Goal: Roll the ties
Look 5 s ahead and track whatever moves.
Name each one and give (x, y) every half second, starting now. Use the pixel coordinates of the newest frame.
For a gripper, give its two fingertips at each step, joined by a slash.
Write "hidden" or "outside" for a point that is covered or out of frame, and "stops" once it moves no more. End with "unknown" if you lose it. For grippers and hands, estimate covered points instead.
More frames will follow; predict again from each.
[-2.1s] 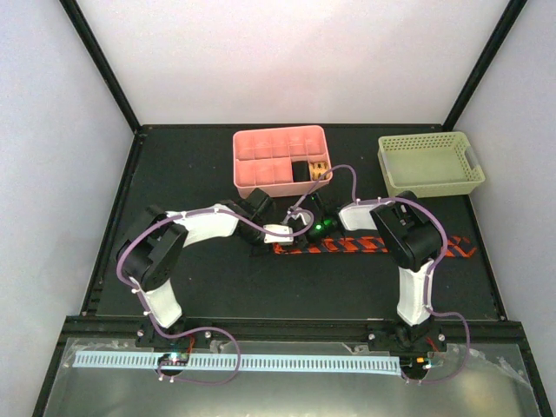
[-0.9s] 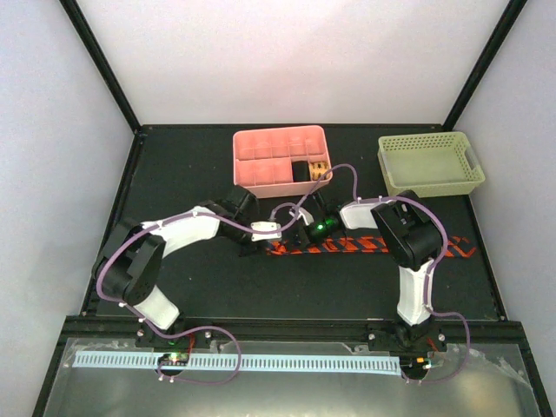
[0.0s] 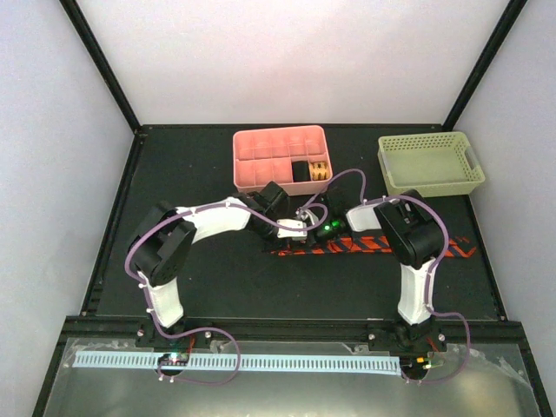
left gripper: (284, 251)/(286, 240) (283, 252)/(285, 240) (283, 252)/(284, 241) (280, 254)/(282, 240) (276, 257)/(279, 239) (278, 255)/(281, 240) (278, 254)/(279, 240) (277, 253)/(279, 239) (272, 252)/(274, 236) (273, 254)/(274, 236) (278, 252)/(278, 236)

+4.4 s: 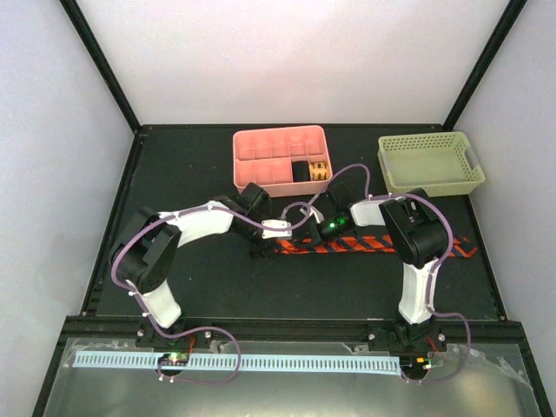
left gripper: (273, 255)/(274, 236) (277, 252)/(278, 236) (282, 250)/(283, 236) (287, 250)/(289, 237) (292, 249)/(294, 237) stops
right gripper: (307, 246)/(303, 238) (307, 246)/(303, 238) (307, 246)/(303, 238) (310, 245)/(306, 238) (313, 245)/(310, 237) (315, 245)/(312, 236) stops

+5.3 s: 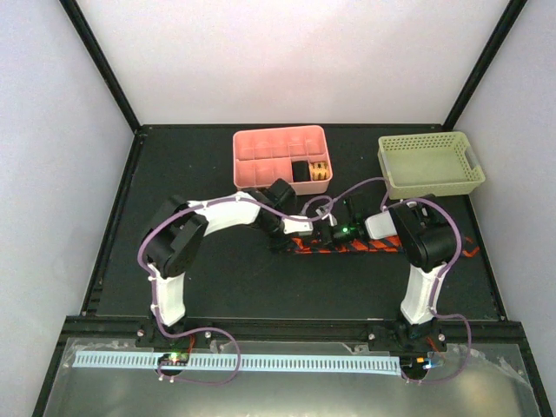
left gripper: (290, 250)/(292, 235) (288, 258)/(285, 239) (293, 258)/(287, 238) (294, 256)/(292, 238) (294, 252)/(293, 239) (298, 250)/(298, 238) (301, 251)/(301, 239) (303, 252)/(305, 240) (304, 251)/(305, 240) (303, 252)/(304, 239) (296, 255)/(300, 235)
right gripper: (314, 246)/(312, 238) (315, 247)/(312, 239) (315, 248)/(312, 240) (315, 248)/(312, 240) (315, 248)/(312, 240) (319, 246)/(315, 238) (325, 244)/(321, 236) (331, 242)/(326, 233) (320, 244)/(317, 236) stops

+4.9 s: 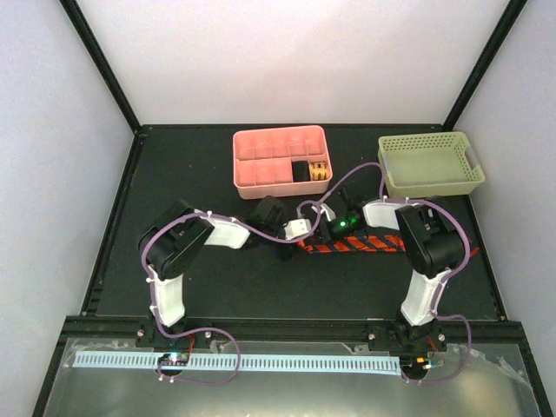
left gripper: (296, 256)/(301, 236) (291, 243)/(289, 224) (300, 250)/(294, 231) (310, 257)/(305, 237) (313, 256)/(310, 239) (313, 253)/(312, 240) (307, 256)/(308, 243) (305, 258)/(305, 242) (308, 256)/(308, 243) (311, 255)/(311, 243) (312, 254)/(313, 242)
right gripper: (317, 244)/(314, 236) (321, 244)/(318, 236) (326, 245)/(323, 237) (328, 245)/(324, 237) (328, 245)/(324, 237) (326, 245)/(322, 238) (321, 248)/(317, 240) (322, 247)/(319, 239) (329, 244)/(325, 235) stops

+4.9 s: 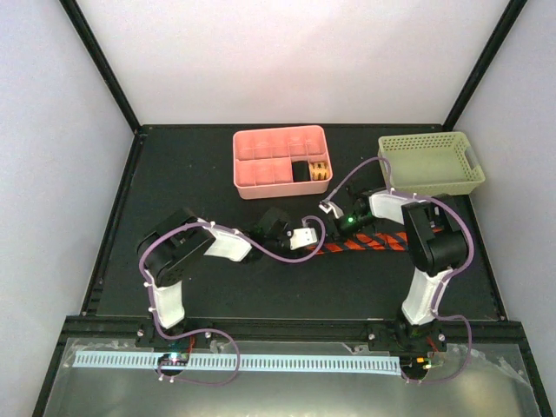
orange and navy striped tie: (382, 242) (383, 242) (383, 243) (379, 244) (377, 245) (376, 245) (377, 245) (378, 245) (377, 245) (376, 245) (370, 243)
left gripper: (312, 254)/(313, 242) (311, 256)/(311, 239) (312, 258)/(311, 237) (311, 257)/(310, 242) (308, 259)/(308, 244) (305, 262)/(303, 244) (309, 258)/(309, 245) (312, 257)/(312, 245) (305, 260)/(304, 244) (298, 262)/(295, 243) (296, 261)/(291, 240)
right gripper: (328, 242)/(324, 234) (331, 243)/(327, 235) (333, 244)/(328, 236) (327, 247)/(323, 239) (323, 249)/(320, 241) (321, 249)/(318, 242) (332, 240)/(327, 232) (326, 241)/(322, 233) (324, 245)/(320, 237) (323, 248)/(319, 240) (317, 247)/(314, 239)

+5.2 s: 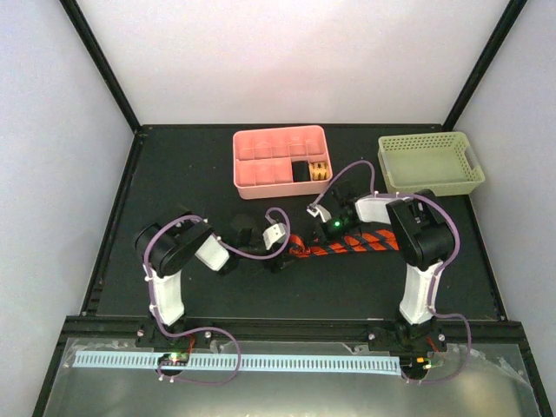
left gripper: (296, 260)/(289, 239) (305, 254)/(300, 238) (310, 254)/(309, 241) (313, 254)/(313, 242) (313, 254)/(314, 242) (310, 256)/(309, 241) (307, 258)/(303, 239) (306, 258)/(302, 239) (308, 255)/(308, 241) stops
right gripper: (314, 246)/(310, 238) (319, 244)/(315, 236) (332, 238)/(327, 230) (327, 243)/(323, 234) (323, 246)/(320, 238) (322, 246)/(318, 238) (321, 245)/(317, 237) (320, 245)/(317, 237) (321, 245)/(318, 237) (323, 244)/(319, 236) (328, 244)/(324, 235)

